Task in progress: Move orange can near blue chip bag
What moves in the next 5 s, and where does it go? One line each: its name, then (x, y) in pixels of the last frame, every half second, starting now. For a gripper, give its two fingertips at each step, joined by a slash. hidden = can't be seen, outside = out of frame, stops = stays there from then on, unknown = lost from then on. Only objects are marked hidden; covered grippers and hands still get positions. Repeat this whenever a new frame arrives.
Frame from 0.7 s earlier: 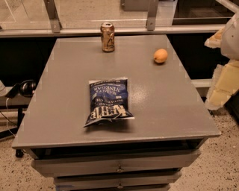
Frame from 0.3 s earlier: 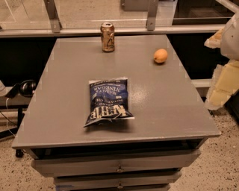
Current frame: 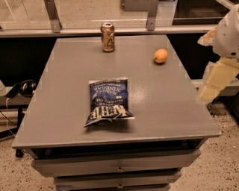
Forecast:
robot gripper: (199, 102)/(198, 42) (165, 84)/(174, 35) (140, 66)/(156, 29) (126, 55)/(145, 26) (123, 56)/(143, 28) (115, 54)/(137, 30) (106, 47)/(127, 28) (102, 45)/(123, 27) (99, 44)/(119, 27) (100, 42)/(113, 30) (102, 41)/(110, 32)

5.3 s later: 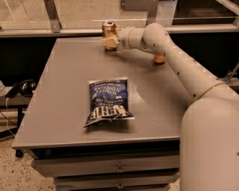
orange soda can: (110, 36) (115, 33) (124, 31) (139, 41) (150, 57) (151, 59) (148, 63) (141, 73) (135, 79) (131, 82) (127, 83)
blue chip bag: (109, 101) (109, 101) (109, 101) (109, 101) (109, 101) (109, 101) (109, 101) (108, 101) (106, 103) (100, 105) (98, 106)
robot gripper: (102, 42)/(111, 32) (107, 40)/(116, 30) (114, 38)/(124, 28) (129, 48)/(140, 36) (140, 65)/(151, 52) (141, 66)/(152, 53) (137, 71)/(148, 58) (132, 81)/(142, 67) (127, 88)/(136, 72) (123, 93)/(131, 74) (121, 95)/(128, 75)

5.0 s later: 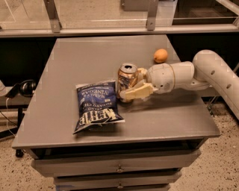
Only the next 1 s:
orange soda can: (127, 83) (127, 86) (127, 89)
robot gripper: (121, 95)/(128, 75) (129, 100)/(124, 68) (137, 106)/(120, 62)

